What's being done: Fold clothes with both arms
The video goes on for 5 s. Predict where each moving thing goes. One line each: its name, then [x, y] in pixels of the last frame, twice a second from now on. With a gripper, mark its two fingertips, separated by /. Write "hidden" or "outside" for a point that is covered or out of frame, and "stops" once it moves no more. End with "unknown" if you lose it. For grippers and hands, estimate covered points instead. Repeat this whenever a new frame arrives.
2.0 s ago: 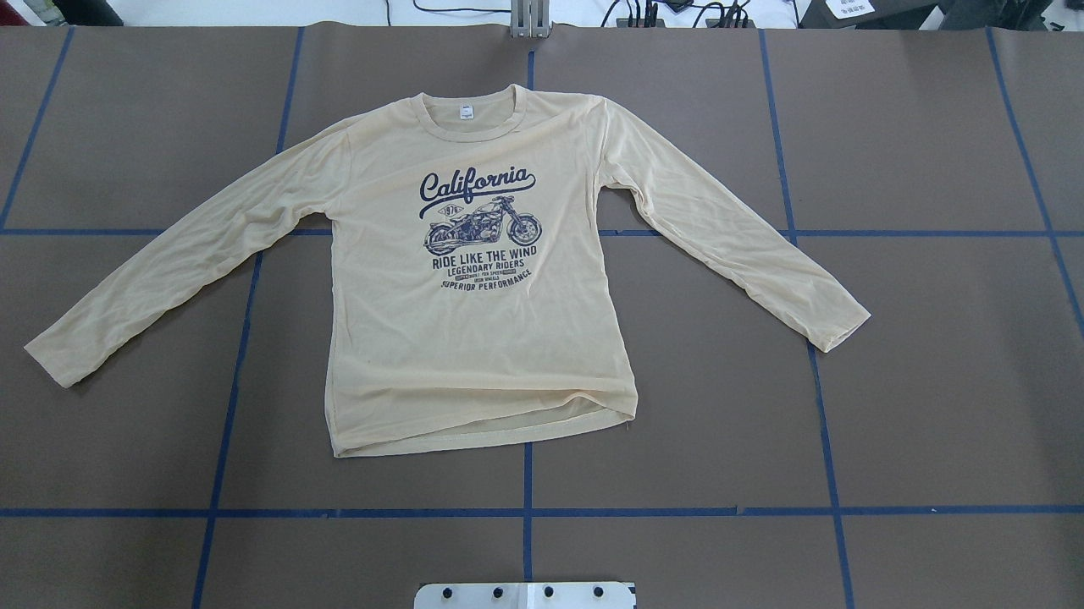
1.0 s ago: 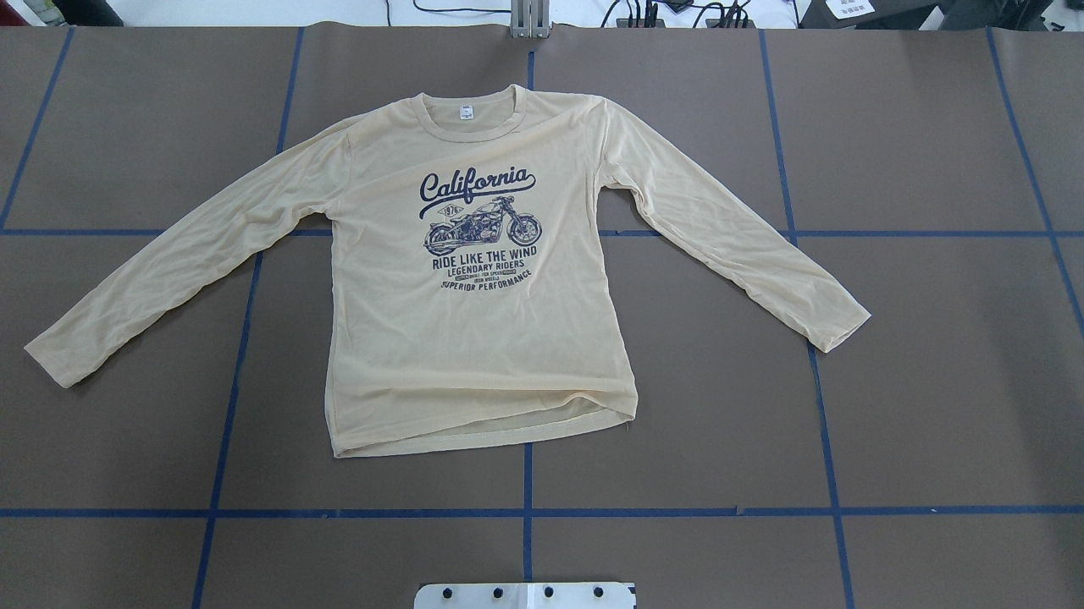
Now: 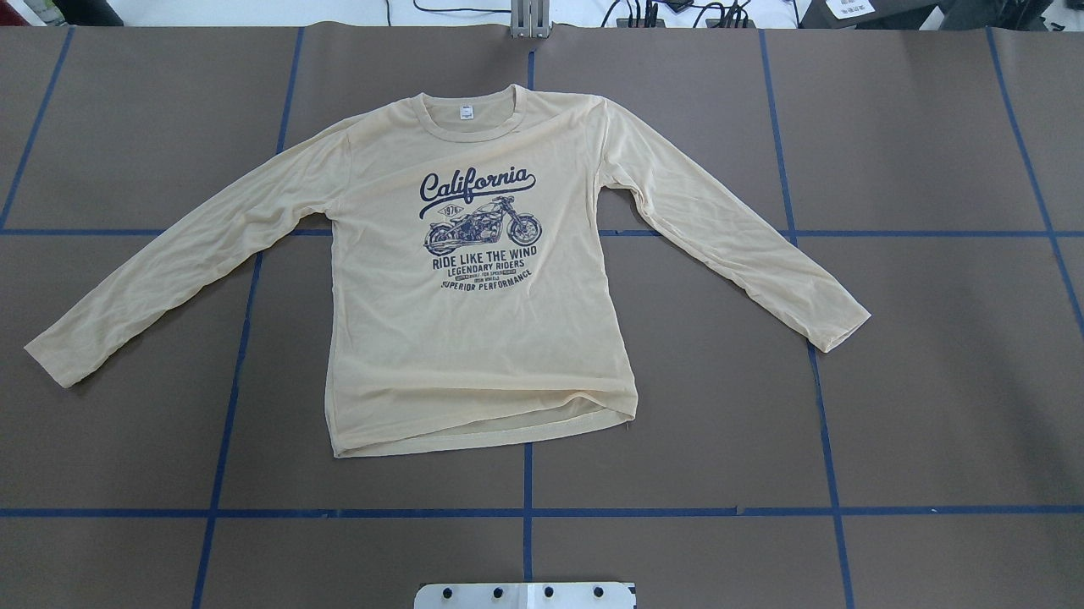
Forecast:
robot's right gripper: outside [944, 236]/[1005, 234] [873, 281]/[927, 280] [852, 310]/[900, 306] [843, 317]/[881, 313] [840, 314]/[866, 311] [855, 313]/[856, 312] [883, 324]/[884, 323] [917, 339]/[919, 338] [918, 331]/[920, 330] [836, 239]/[838, 239]

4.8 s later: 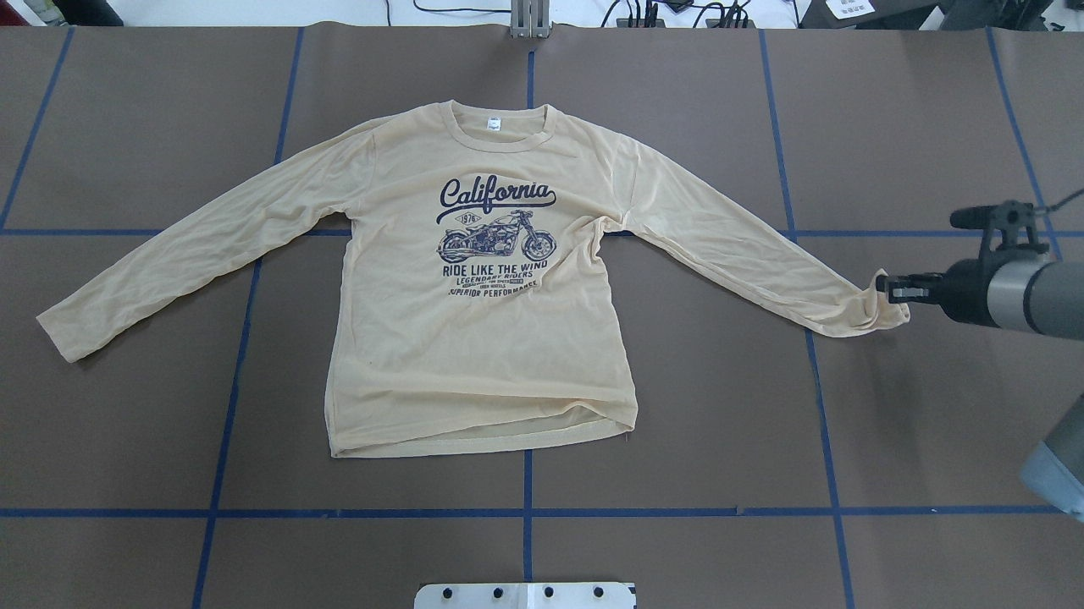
cream long-sleeve shirt: [478, 276] [465, 273] [452, 271] [444, 273] [437, 275] stops
robot's right gripper: [878, 284]/[880, 283] [775, 192]/[777, 192] [640, 132]/[642, 133] [476, 89]/[478, 90] [368, 103]/[370, 104] [328, 120]/[330, 121] [298, 116]/[330, 126] [278, 94]/[346, 115] [423, 102]/[496, 114] [663, 138]/[740, 135] [886, 175]/[959, 158]

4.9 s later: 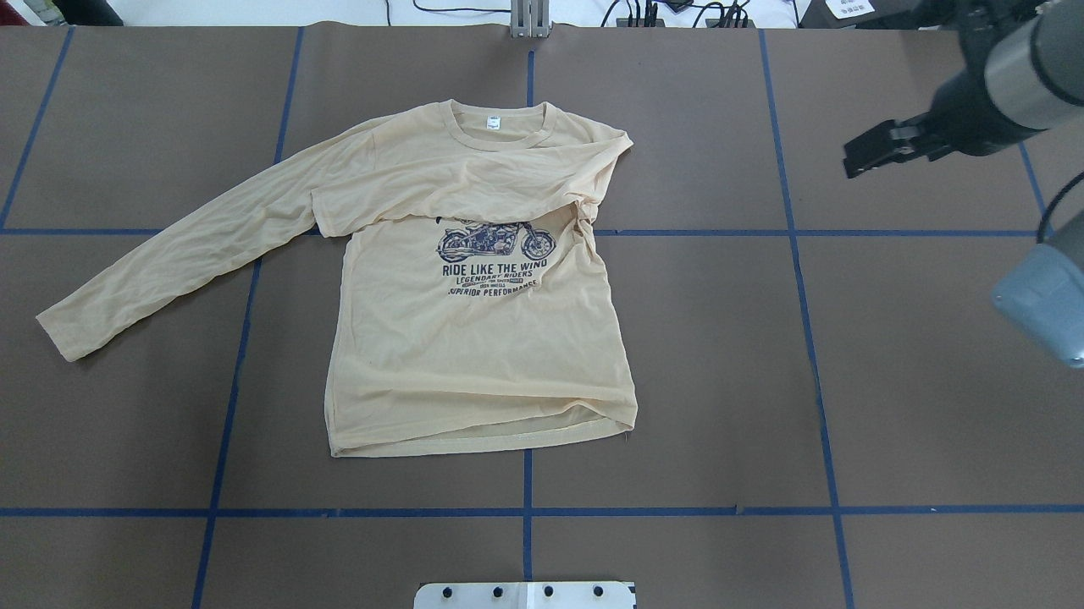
cream long-sleeve shirt: [432, 276] [432, 276] [432, 276] [432, 276] [432, 276] [432, 276] [432, 276] [432, 276] [435, 276] [449, 277] [463, 277]
robot's left gripper: outside outside/[13, 261] [11, 284]/[56, 299] [29, 299]/[65, 310] [32, 304]/[62, 314] [40, 310]/[65, 319] [44, 313]/[63, 320] [52, 319]/[52, 319] [76, 317]/[76, 317] [151, 248]/[151, 248] [280, 151]/[280, 152]
robot's right gripper: [850, 170]/[926, 154] [1016, 197]/[1081, 176] [1038, 201]/outside stops

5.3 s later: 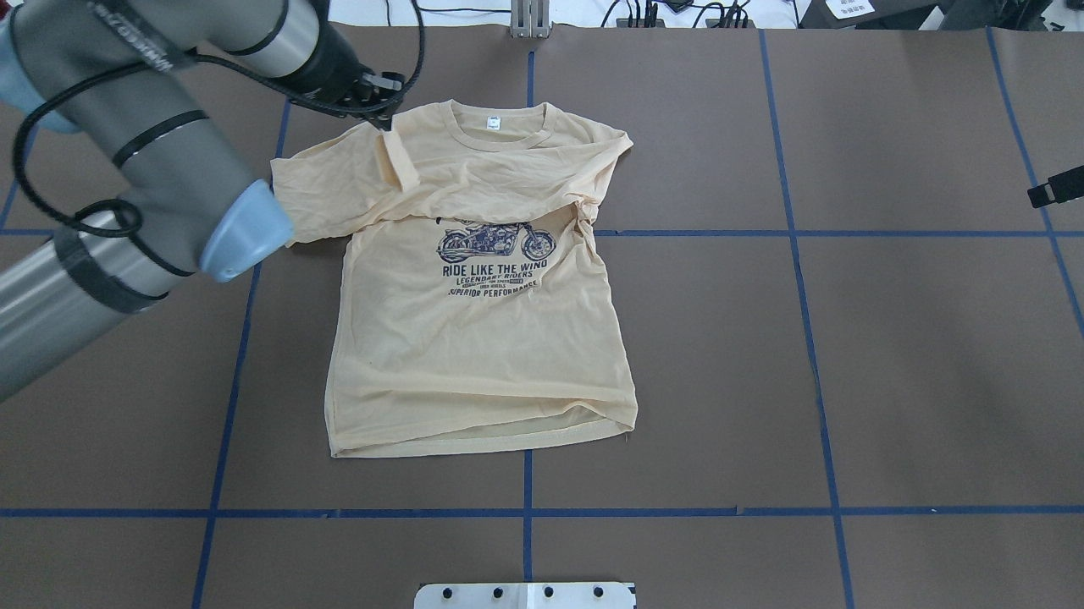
robot's left gripper: [388, 122]/[388, 122] [529, 109]/[529, 109] [590, 124]/[590, 124] [613, 128]/[620, 126] [595, 131]/[645, 122] [531, 167]/[596, 161] [384, 225]/[448, 230] [287, 271]/[352, 279] [265, 328]/[331, 335] [286, 386]/[343, 388] [309, 419]/[348, 419]
robot's right gripper: [1034, 199]/outside [1035, 200]/outside [1034, 200]/outside [1034, 200]/outside [1032, 198]/outside [986, 179]/[1052, 170] [891, 213]/[958, 213] [774, 297]/[844, 301] [731, 363]/[800, 367] stops

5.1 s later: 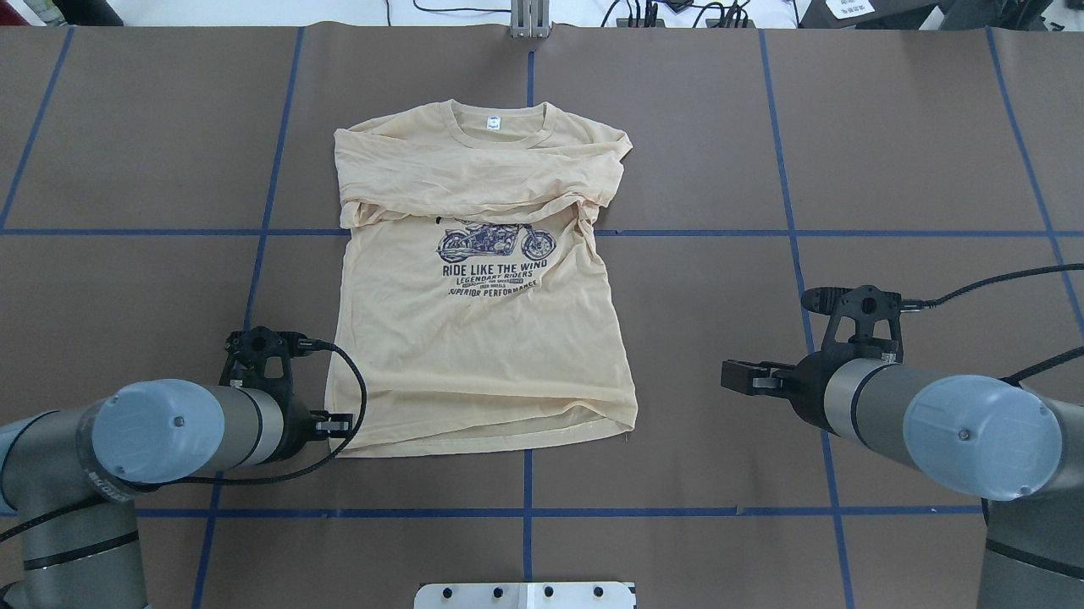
cream long-sleeve shirt: [479, 283] [479, 283] [479, 283] [479, 283] [479, 283] [479, 283] [479, 283] [479, 283] [479, 283] [485, 292] [492, 303]
robot's left gripper: [311, 423]/[349, 424] [322, 445]/[352, 446] [334, 449]/[342, 449] [338, 447]/[339, 447] [341, 445]/[341, 445] [341, 444]/[341, 444] [341, 444]/[341, 444] [342, 444]/[342, 444] [342, 445]/[343, 445] [346, 445]/[346, 445] [348, 460]/[348, 460]
robot's right gripper: [730, 368]/[799, 373] [730, 369]/[799, 373] [729, 369]/[798, 373] [723, 370]/[792, 374] [673, 381]/[741, 388] [618, 410]/[676, 416] [630, 419]/[659, 421] [617, 417]/[647, 420] [623, 417]/[640, 418] [630, 407]/[631, 407] [666, 405]/[667, 405]

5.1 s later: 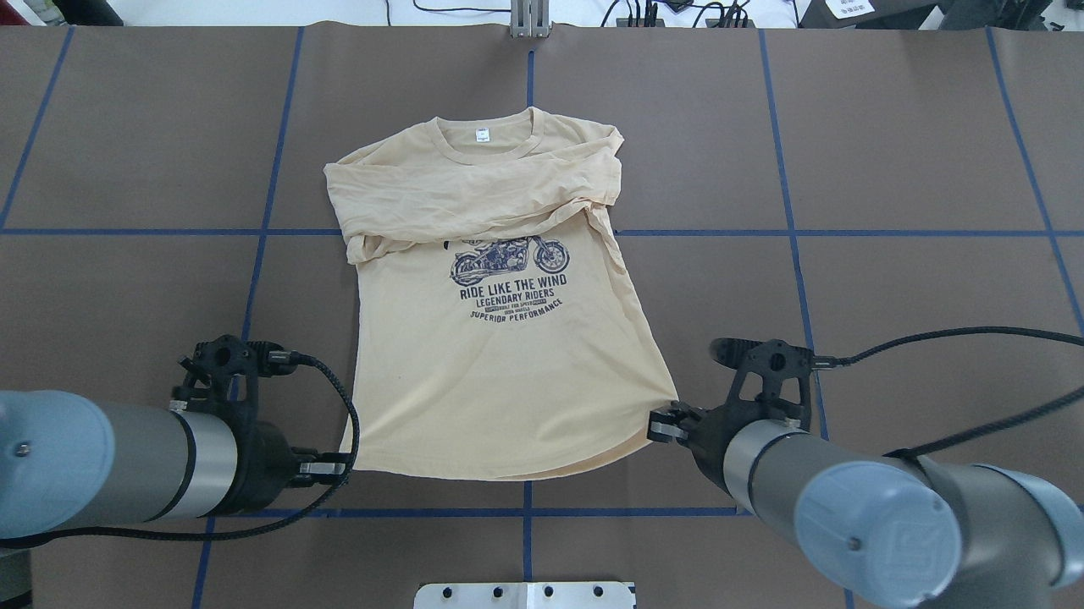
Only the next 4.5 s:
cream long-sleeve shirt: [493, 304] [513, 413] [518, 432] [513, 376] [510, 347] [508, 335] [507, 331] [505, 324] stops
robot's left gripper: [344, 464]/[345, 464] [312, 553]/[313, 553] [314, 583]/[315, 584] [349, 445]/[350, 445] [346, 327]/[346, 326] [344, 281]/[344, 281] [357, 265]/[357, 265] [363, 257]/[364, 257] [352, 239]/[353, 239] [344, 239]/[355, 240]
robot's right gripper: [674, 413]/[674, 413] [732, 541]/[732, 541] [733, 524]/[733, 524] [677, 408]/[678, 408] [678, 319]/[678, 319] [664, 256]/[665, 256] [648, 220]/[649, 220] [647, 203]/[647, 203] [654, 197]/[654, 198] [642, 193]/[650, 194]

